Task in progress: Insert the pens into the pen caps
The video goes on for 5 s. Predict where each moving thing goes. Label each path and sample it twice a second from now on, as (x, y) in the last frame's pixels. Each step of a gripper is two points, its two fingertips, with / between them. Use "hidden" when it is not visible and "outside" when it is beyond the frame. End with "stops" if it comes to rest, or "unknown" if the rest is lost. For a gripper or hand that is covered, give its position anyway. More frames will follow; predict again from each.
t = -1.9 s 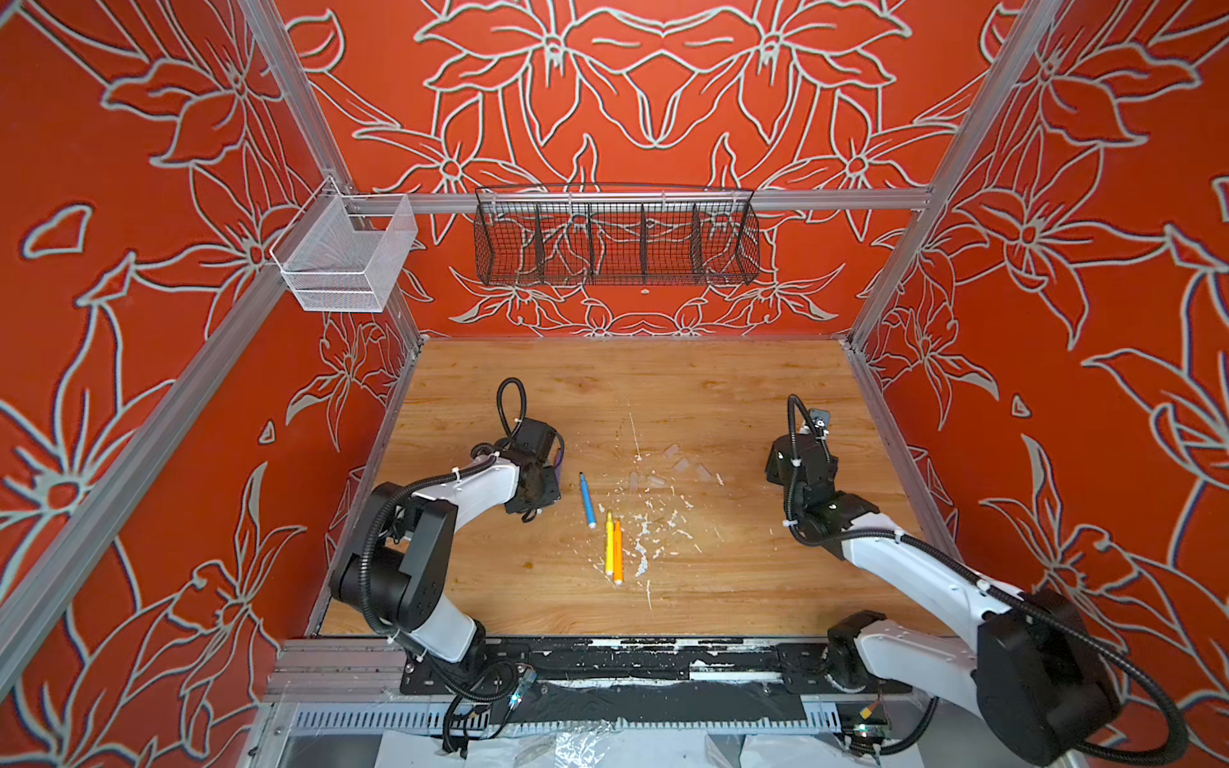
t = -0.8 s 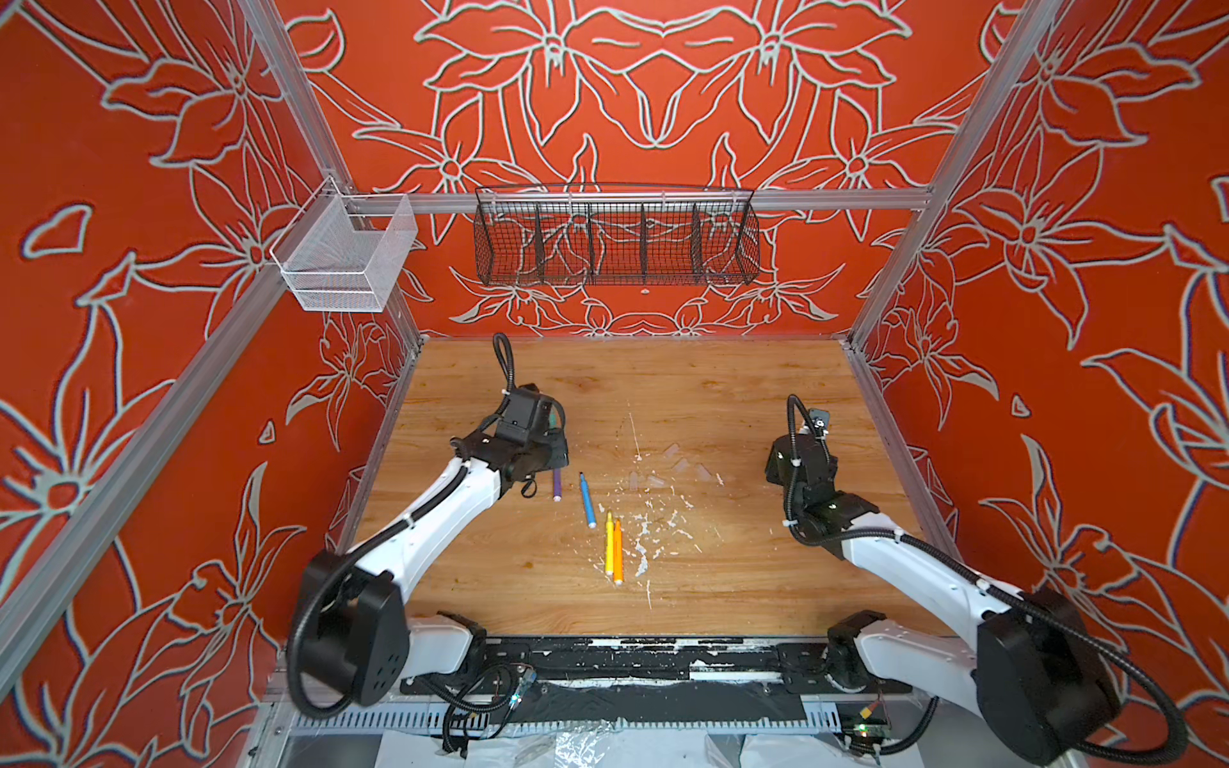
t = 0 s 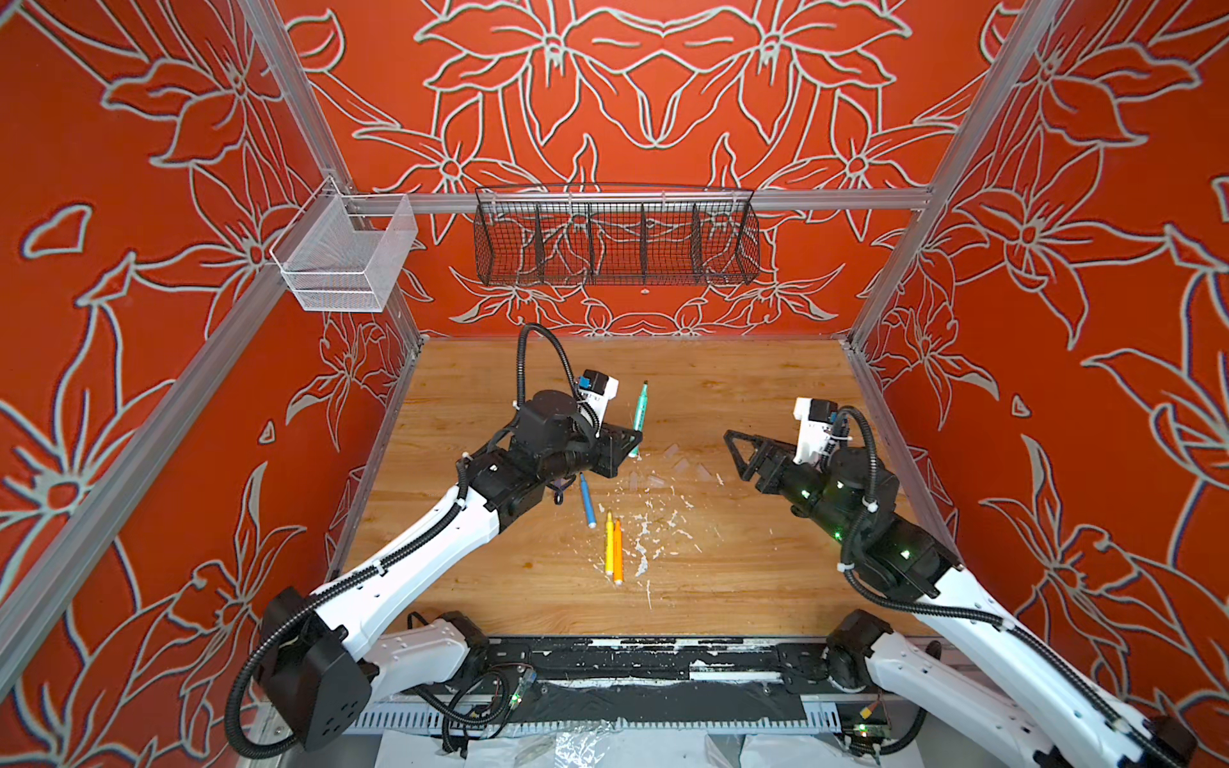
green pen: (639, 419) (655, 434) (670, 449) (683, 463) (680, 463) (679, 459) (634, 424) (617, 419) (608, 416) stops
left gripper: (639, 436)/(632, 440) (655, 449)/(646, 449) (670, 462)/(661, 458) (684, 474)/(674, 467) (682, 474)/(672, 466) (679, 470)/(669, 463) (639, 434)/(628, 432) (627, 430)/(613, 429) (619, 427)/(604, 427) stops
right gripper: (726, 438)/(732, 432) (713, 440)/(722, 432) (701, 443)/(712, 432) (689, 446)/(702, 433) (681, 455)/(693, 445) (678, 450)/(693, 438) (709, 453)/(712, 447) (706, 478)/(712, 471) (698, 490)/(709, 484) (694, 485)/(707, 481) (698, 476)/(712, 473)

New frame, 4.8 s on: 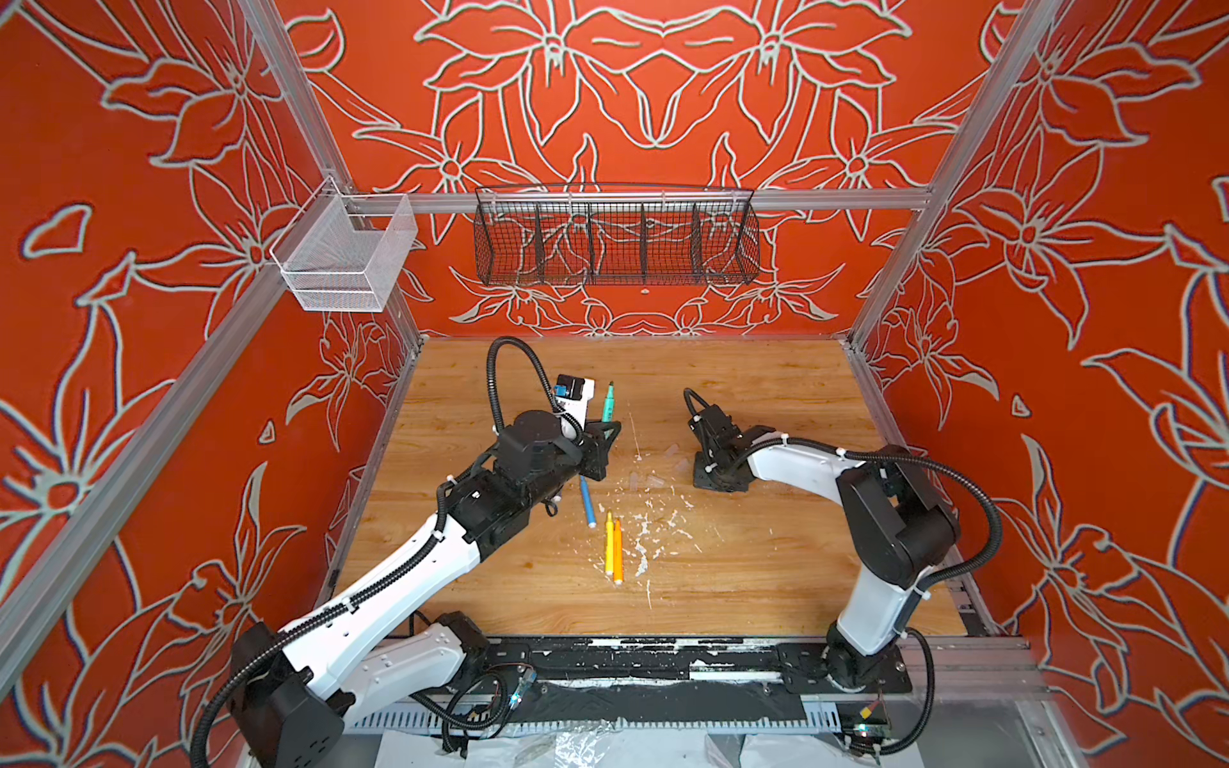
green pen: (605, 415) (605, 415) (605, 415) (605, 418) (605, 419) (606, 419) (608, 420) (609, 417) (620, 424) (630, 430) (637, 434)
clear pen cap: hidden hidden (701, 472) (701, 472) hidden hidden hidden hidden hidden hidden (739, 409)
left gripper: (618, 424)/(603, 426) (618, 424)/(603, 426) (618, 424)/(603, 426) (617, 429)/(602, 429) (618, 430)/(601, 430) (618, 430)/(602, 430) (619, 430)/(604, 431) (622, 428)/(605, 429) (634, 437)/(616, 435) (643, 444)/(626, 440) (651, 449)/(633, 445)
right gripper: (697, 482)/(710, 478) (698, 469)/(713, 468) (699, 456)/(716, 458) (693, 461)/(712, 463) (690, 466)/(709, 468) (691, 467)/(707, 469) (692, 465)/(703, 467) (693, 466)/(701, 468) (701, 449)/(707, 444) (716, 427)/(722, 419) (738, 403)/(744, 395)

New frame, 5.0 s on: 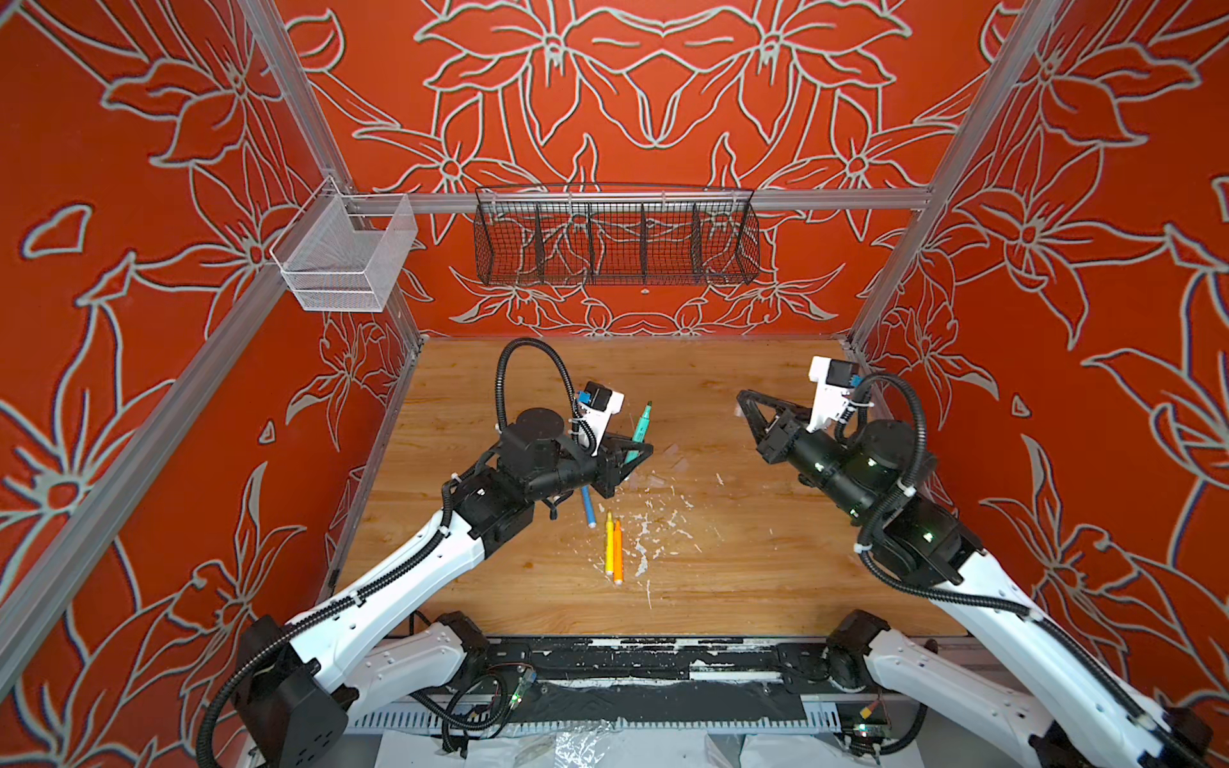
green pen: (638, 434) (650, 440) (661, 445) (661, 444) (661, 444) (661, 444) (663, 447) (665, 450) (668, 459) (672, 468) (682, 468)
clear pen cap: (739, 409) (711, 411) (686, 412) (681, 407) (679, 407) (674, 409) (677, 415) (681, 421) (686, 434) (688, 447) (697, 449)
left gripper: (651, 449)/(634, 445) (664, 457)/(645, 450) (674, 462)/(655, 453) (672, 458)/(655, 451) (672, 457)/(655, 451) (672, 457)/(655, 451) (674, 462)/(657, 455) (675, 467)/(659, 458) (680, 474)/(663, 467) (684, 480)/(668, 470) (693, 482)/(676, 472)
right gripper: (739, 401)/(745, 394) (711, 403)/(716, 397) (687, 404)/(692, 398) (683, 397)/(689, 391) (680, 396)/(686, 390) (674, 399)/(680, 392) (679, 410)/(688, 402) (685, 421)/(696, 412) (686, 428)/(701, 419) (676, 432)/(688, 424) (689, 432)/(699, 424)

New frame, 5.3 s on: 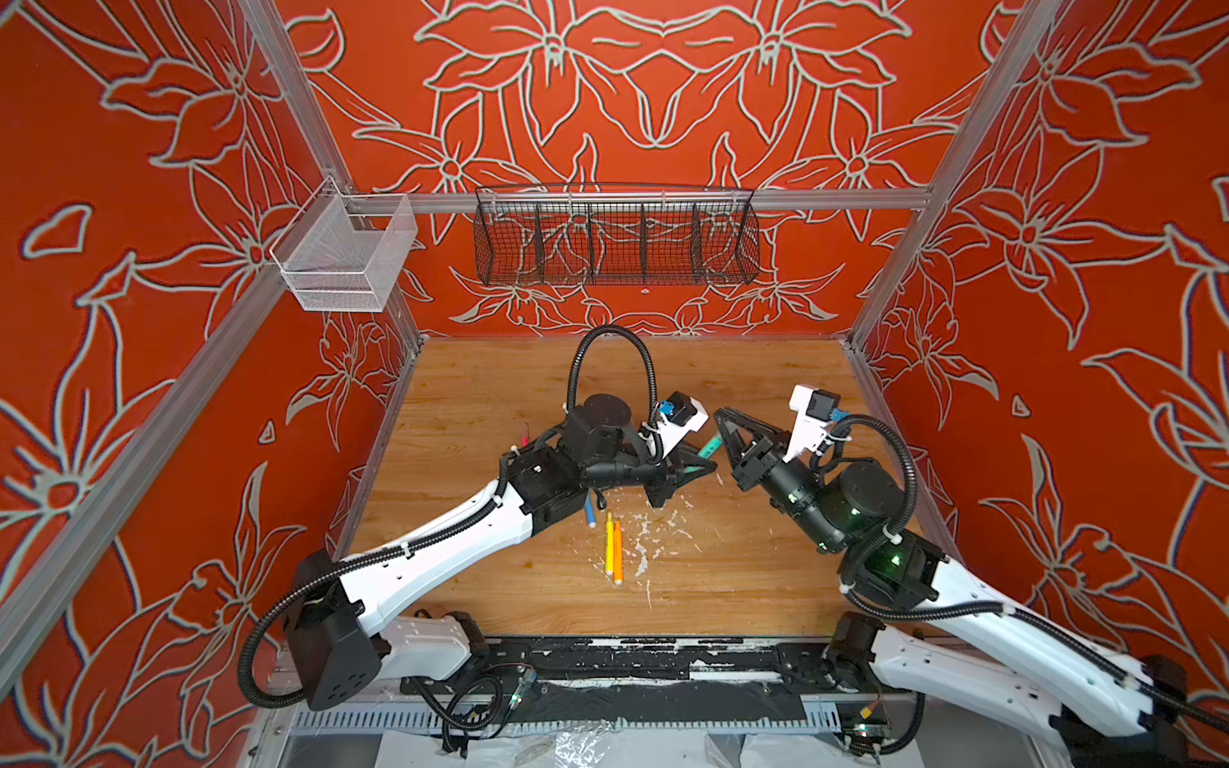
green pen: (703, 455) (707, 444) (691, 440) (601, 453) hidden hidden (570, 467) (570, 467) (570, 467) (570, 467) hidden
clear pen cap: (722, 436) (726, 426) (709, 417) (605, 430) hidden hidden hidden hidden hidden hidden hidden
left gripper: (714, 467)/(697, 457) (718, 453)/(701, 445) (697, 457)/(682, 447) (608, 470)/(595, 468) (580, 485)/(569, 485) (579, 488)/(569, 488) (572, 474)/(562, 474) (572, 474)/(559, 474) (573, 472)/(556, 472) (577, 477)/(559, 477) (583, 487)/(566, 487)
right gripper: (716, 417)/(726, 409) (722, 405)/(730, 397) (707, 449)/(718, 442) (751, 452)/(760, 437) (770, 455)/(780, 440) (773, 458)/(785, 445) stops

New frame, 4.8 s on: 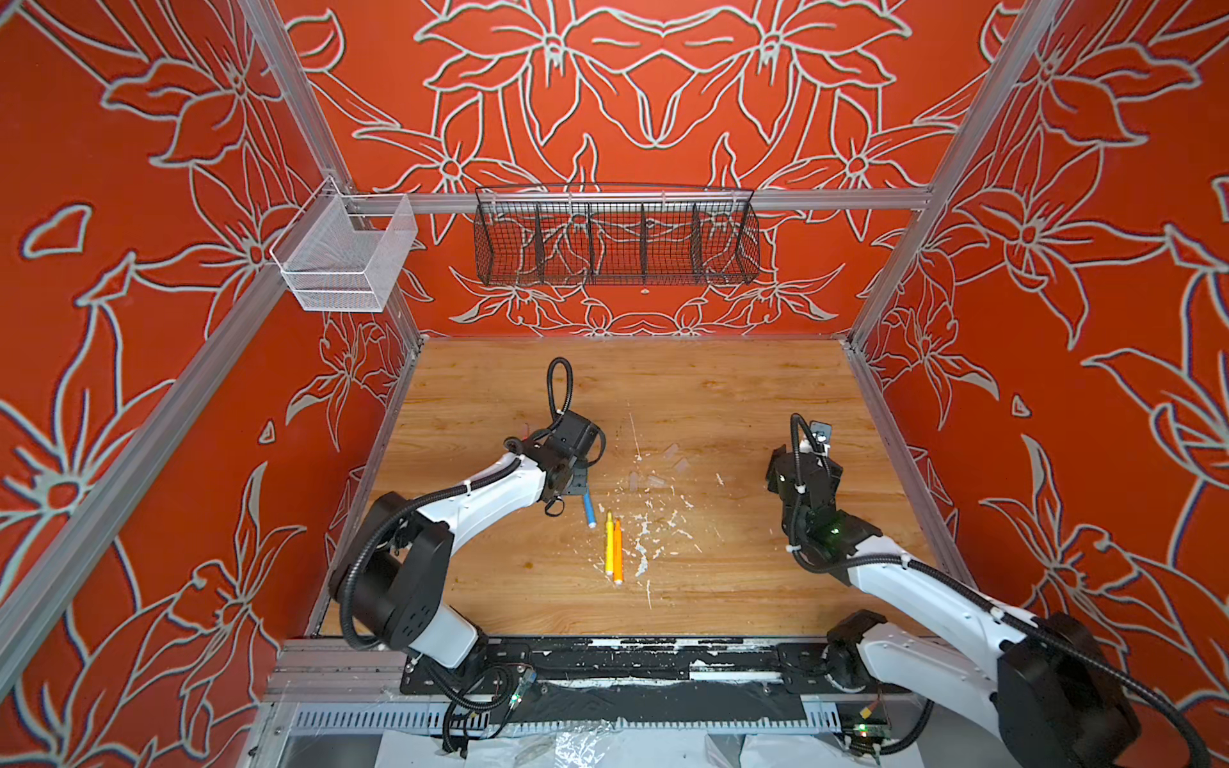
purple pen: hidden hidden hidden hidden hidden hidden hidden (634, 426) (655, 443) (675, 461) (682, 469)
left gripper: (582, 486)/(565, 486) (586, 488)/(568, 488) (582, 486)/(568, 486) (579, 484)/(567, 484) (580, 478)/(570, 478) (598, 460)/(589, 459) (617, 441)/(607, 440) (636, 437)/(626, 434) (656, 454)/(646, 449) (676, 471)/(666, 464) (684, 481)/(673, 472)
right gripper: (772, 461)/(783, 449) (772, 461)/(783, 449) (772, 461)/(783, 449) (772, 461)/(783, 449) (769, 460)/(782, 449) (756, 455)/(774, 448) (743, 450)/(765, 448) (729, 447)/(751, 446) (712, 446)/(728, 443) (694, 446)/(705, 439) (684, 446)/(692, 439)

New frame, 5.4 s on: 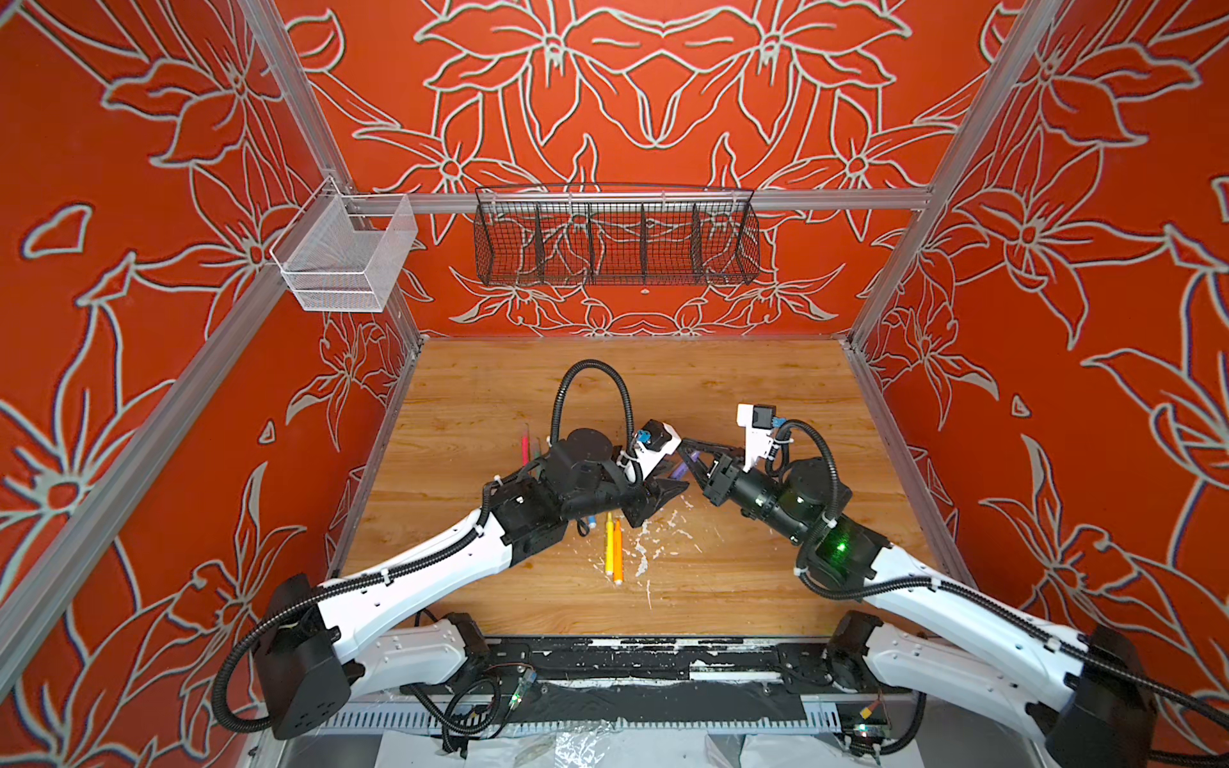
purple pen: (680, 470) (682, 468) (657, 442) (608, 424) (559, 407) (555, 407) (553, 407) (553, 407) (553, 407) (565, 410) (576, 412)
left gripper: (686, 484)/(672, 474) (686, 480)/(672, 472) (661, 457)/(647, 451) (616, 439)/(602, 437) (572, 420)/(557, 422) (568, 419)/(553, 422) (566, 419)/(551, 422) (566, 419)/(551, 422) (566, 419)/(551, 422) (577, 422)/(562, 424) (588, 425)/(573, 426)
right gripper: (680, 447)/(688, 440) (684, 447)/(691, 438) (705, 445)/(720, 440) (673, 456)/(686, 451) (641, 467)/(651, 463) (621, 475)/(634, 474) (618, 490)/(636, 486) (618, 490)/(636, 486) (620, 488)/(630, 486) (648, 477)/(657, 474) (677, 466)/(685, 461)

